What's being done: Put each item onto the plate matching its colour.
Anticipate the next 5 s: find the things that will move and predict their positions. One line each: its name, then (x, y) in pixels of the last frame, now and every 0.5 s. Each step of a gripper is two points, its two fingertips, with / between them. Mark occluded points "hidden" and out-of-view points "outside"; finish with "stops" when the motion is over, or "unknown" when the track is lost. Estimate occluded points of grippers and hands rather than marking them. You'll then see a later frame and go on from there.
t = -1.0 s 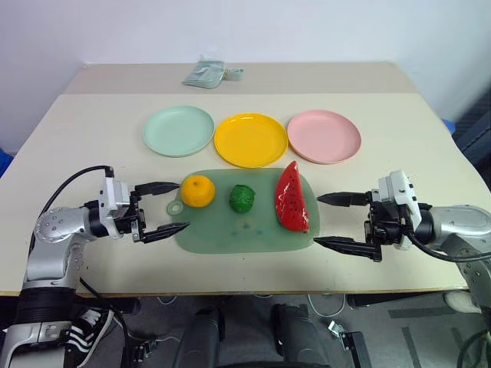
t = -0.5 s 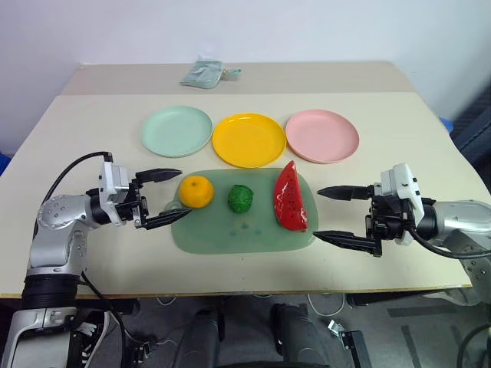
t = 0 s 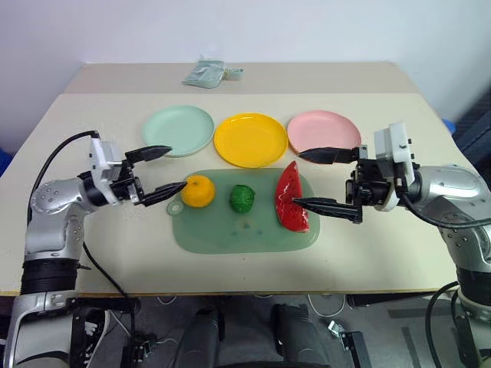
orange fruit: (197, 191) (196, 189) (210, 181) (232, 164) (254, 147) (256, 144) stops
green toy cabbage: (241, 199) (241, 199) (241, 199) (241, 199) (241, 199) (242, 199) (243, 199) (244, 199) (215, 151) (171, 131) (165, 142)
left gripper: (173, 148)/(187, 182) (191, 166)/(204, 195) (206, 162)/(221, 186) (219, 142)/(238, 161) (232, 121)/(255, 136) (241, 127)/(261, 144) (248, 157)/(259, 176) (255, 186)/(257, 208) (216, 138)/(227, 151) (166, 104)/(189, 109) (174, 108)/(198, 123)
right gripper: (298, 155)/(292, 200) (290, 137)/(280, 182) (298, 132)/(283, 171) (316, 121)/(294, 153) (333, 110)/(304, 136) (329, 113)/(300, 140) (315, 120)/(291, 151) (302, 127)/(281, 163) (307, 121)/(284, 155) (311, 121)/(287, 152) (308, 130)/(283, 161)

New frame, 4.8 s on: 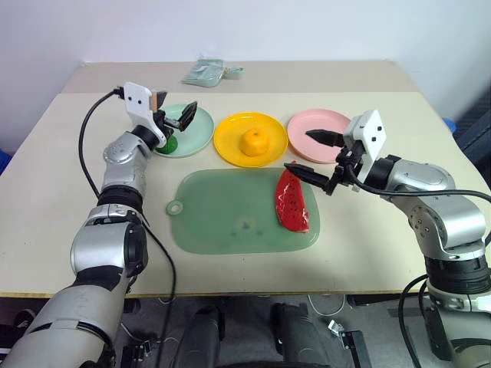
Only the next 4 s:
red watermelon slice: (291, 199) (291, 199) (291, 199) (291, 199) (291, 201) (292, 197) (317, 155) (321, 130) (316, 127)
left gripper: (166, 92)/(196, 101) (189, 140)/(201, 167) (205, 170)/(206, 207) (207, 172)/(207, 210) (208, 175)/(208, 212) (209, 176)/(209, 213) (209, 157)/(216, 191) (206, 150)/(217, 182) (193, 158)/(204, 191)
right gripper: (305, 133)/(284, 164) (312, 126)/(283, 156) (311, 136)/(279, 165) (304, 161)/(278, 189) (297, 178)/(283, 202) (296, 175)/(287, 195) (321, 134)/(316, 155) (336, 98)/(320, 118) (305, 127)/(289, 156)

